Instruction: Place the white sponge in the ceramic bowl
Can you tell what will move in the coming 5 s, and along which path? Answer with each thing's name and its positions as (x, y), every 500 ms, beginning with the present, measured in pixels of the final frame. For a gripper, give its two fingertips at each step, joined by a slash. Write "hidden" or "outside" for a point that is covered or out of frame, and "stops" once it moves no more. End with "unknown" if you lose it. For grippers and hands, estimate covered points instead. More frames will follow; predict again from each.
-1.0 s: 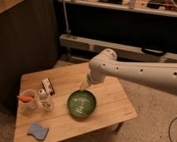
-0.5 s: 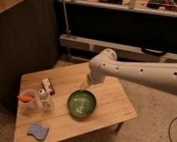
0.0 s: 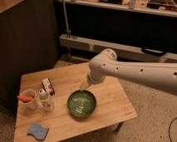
robot's right gripper: (99, 82)/(81, 89) (99, 82)/(81, 89) (99, 82)/(81, 89) (89, 83)/(73, 94) (68, 92)/(52, 109) (44, 103)/(29, 125) (27, 113)/(14, 138) (40, 112)/(28, 135) (46, 114)/(35, 136) (42, 119)/outside (44, 117)/(33, 139)

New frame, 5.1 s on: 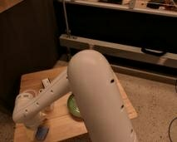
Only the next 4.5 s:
blue-gray sponge: (38, 132) (38, 131) (38, 131) (41, 129) (58, 112) (72, 102) (87, 92) (84, 97) (87, 102) (79, 106)
robot's right gripper: (44, 118)/(32, 140) (41, 123)/outside (40, 126)/(33, 140) (37, 131)/(36, 133) (52, 116)/(51, 117) (67, 97)/(66, 98) (83, 90)/(82, 91) (82, 95)/(81, 96) (85, 99)/(80, 103) (83, 99)/(71, 110)

